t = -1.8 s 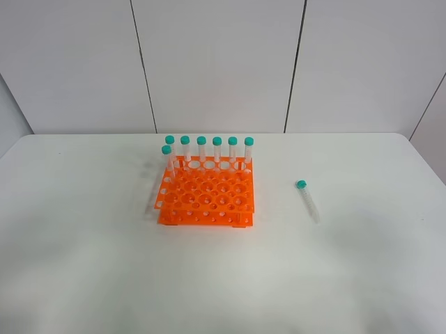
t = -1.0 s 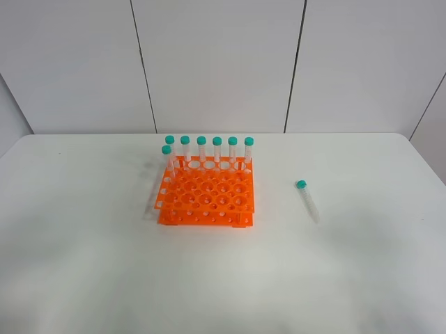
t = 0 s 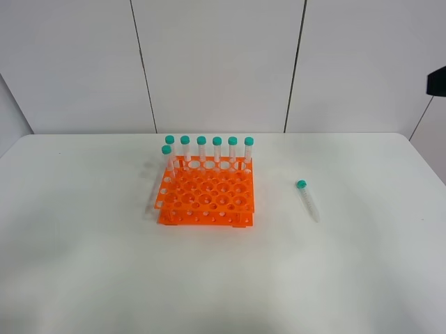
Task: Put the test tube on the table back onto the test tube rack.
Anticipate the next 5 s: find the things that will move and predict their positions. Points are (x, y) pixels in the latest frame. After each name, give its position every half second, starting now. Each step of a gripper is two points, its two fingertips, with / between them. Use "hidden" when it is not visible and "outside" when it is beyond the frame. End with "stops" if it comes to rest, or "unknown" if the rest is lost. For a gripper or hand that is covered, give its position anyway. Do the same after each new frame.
clear test tube with teal cap: (308, 200) (308, 200) (308, 200) (308, 200) (308, 200) (308, 200) (308, 200) (307, 200) (307, 199) (306, 160) (281, 94)
right gripper: outside outside outside (309, 197)/(351, 193) (301, 209)/(342, 203) (294, 221)/(333, 213) (298, 220)/(330, 214) (309, 219)/(321, 217) (311, 218)/(320, 216) (310, 181)/(318, 179) (285, 117)/(292, 112)

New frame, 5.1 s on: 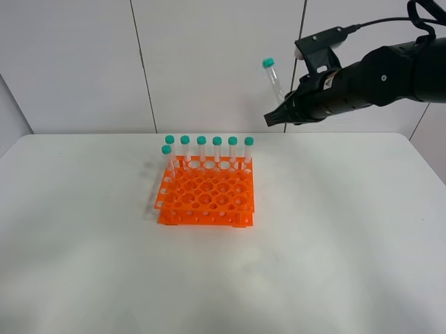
clear test tube with teal cap: (276, 83) (211, 47) (221, 71) (232, 96) (236, 111) (236, 115) (235, 118) stops
left gripper: outside outside outside outside outside outside outside outside (92, 147)/(89, 93) (155, 101)/(158, 55) (209, 108)/(218, 64)
right gripper: (281, 106)/(288, 101) (217, 83)/(225, 75) (226, 107)/(235, 99) (235, 130)/(245, 122) (239, 144)/(250, 136) (239, 147)/(249, 139) stops

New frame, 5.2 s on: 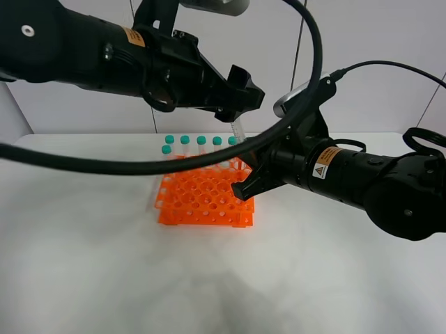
clear test tube with teal cap: (234, 118) (235, 117) (237, 115) (238, 114) (238, 114) (239, 110) (240, 107) (240, 103) (233, 100) (231, 103) (231, 104)
left gripper: (229, 115)/(241, 73) (239, 108)/(249, 69) (239, 98)/(243, 77) (238, 95)/(240, 81) (238, 94)/(240, 81) (238, 90)/(240, 78) (238, 85)/(240, 73) (236, 80)/(238, 68) (229, 76)/(231, 66) (229, 79)/(231, 69) (229, 80)/(231, 70)
right gripper: (238, 150)/(247, 142) (237, 150)/(246, 142) (236, 147)/(246, 139) (236, 146)/(246, 138) (236, 146)/(246, 138) (237, 142)/(247, 135) (232, 146)/(250, 133) (226, 154)/(255, 134) (241, 173)/(269, 151) (288, 165)/(314, 147) (351, 165)/(357, 141)

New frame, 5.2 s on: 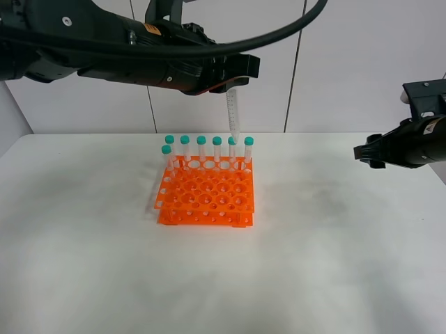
clear test tube with teal cap: (231, 104) (231, 104) (231, 104) (231, 104) (231, 104) (231, 105) (231, 106) (231, 107) (230, 108) (227, 109) (204, 106)
left gripper: (229, 81)/(231, 70) (229, 81)/(231, 70) (229, 81)/(231, 70) (229, 81)/(231, 71) (229, 81)/(231, 71) (229, 82)/(231, 71) (229, 83)/(231, 72) (229, 84)/(231, 73) (228, 85)/(230, 74) (224, 87)/(227, 76) (202, 86)/(204, 77)
right gripper: (371, 164)/(370, 138) (381, 164)/(380, 136) outside outside outside outside outside outside outside outside outside

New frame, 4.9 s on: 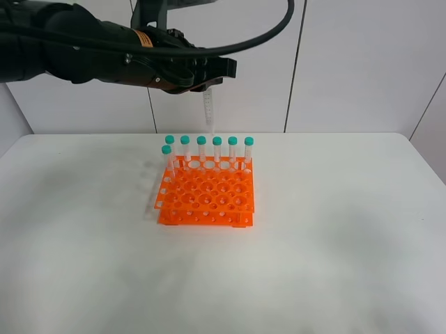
clear test tube with teal cap: (208, 104) (190, 117) (188, 128) (183, 130) (183, 138) (184, 143) (185, 149) (185, 157) (184, 163) (185, 168) (184, 169)
left gripper: (206, 83)/(208, 74) (189, 100)/(191, 93) (186, 114)/(189, 107) (181, 116)/(183, 109) (181, 124)/(183, 117) (182, 129)/(184, 122) (183, 135)/(185, 128) (183, 143)/(185, 136) (182, 150)/(184, 143) (181, 156)/(183, 149) (181, 158)/(183, 151)

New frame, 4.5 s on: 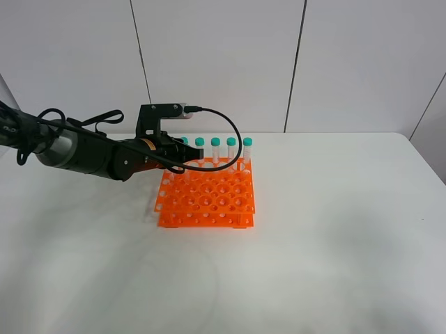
left gripper: (181, 156)/(183, 149) (181, 158)/(183, 151) (181, 161)/(183, 153) (181, 164)/(184, 152) (181, 168)/(184, 152) (181, 166)/(184, 149) (178, 154)/(181, 138) (167, 142)/(170, 125) (124, 133)/(130, 115) (75, 136)/(85, 120) (65, 146)/(73, 129)

